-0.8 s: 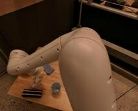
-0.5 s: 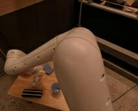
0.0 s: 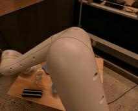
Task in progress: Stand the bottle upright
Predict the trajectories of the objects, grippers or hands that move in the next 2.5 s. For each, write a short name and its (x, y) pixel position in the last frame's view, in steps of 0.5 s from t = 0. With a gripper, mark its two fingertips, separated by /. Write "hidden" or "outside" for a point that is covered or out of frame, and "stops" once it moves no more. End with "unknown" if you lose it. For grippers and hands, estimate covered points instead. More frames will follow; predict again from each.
robot's right gripper: (42, 73)/(38, 66) (41, 73)/(38, 67) (41, 76)/(36, 67) (41, 77)/(34, 65) (41, 77)/(35, 64) (42, 73)/(38, 59)

